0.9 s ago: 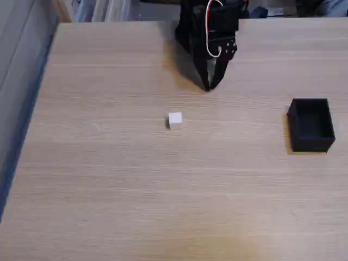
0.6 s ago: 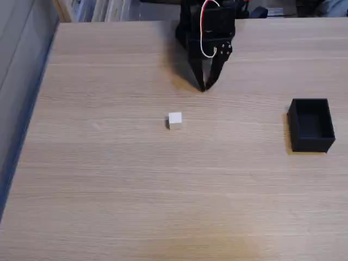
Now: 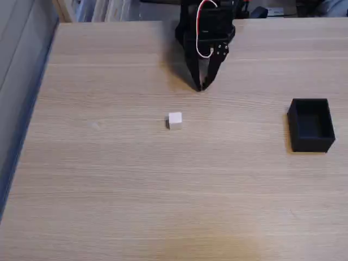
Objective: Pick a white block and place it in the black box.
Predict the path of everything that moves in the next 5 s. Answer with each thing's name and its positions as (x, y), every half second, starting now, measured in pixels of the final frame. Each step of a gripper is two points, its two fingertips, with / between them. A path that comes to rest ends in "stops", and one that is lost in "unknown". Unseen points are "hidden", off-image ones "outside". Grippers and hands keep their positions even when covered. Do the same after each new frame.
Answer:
white block: (175, 121) (175, 121) (175, 121) (175, 121) (175, 121) (175, 121) (175, 121) (187, 116) (218, 106) (249, 95) (279, 101)
gripper: (202, 89)/(202, 89) (203, 89)/(203, 89) (202, 89)/(202, 89) (197, 77)/(206, 77) (177, 86)/(203, 87) (166, 104)/(192, 106) (161, 118)/(188, 121) (164, 123)/(189, 125) (166, 120)/(175, 121) (241, 100)/(250, 97) (299, 96)/(307, 91)

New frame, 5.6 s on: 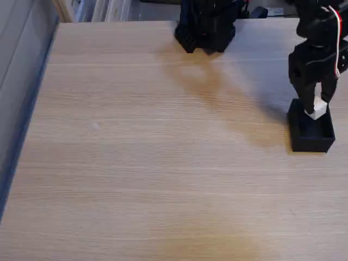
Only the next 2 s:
white block: (316, 108) (306, 120) stops
gripper: (313, 114)/(321, 110) (311, 113)/(321, 109) (251, 93)/(251, 93) (211, 90)/(211, 90) (209, 89)/(209, 89)

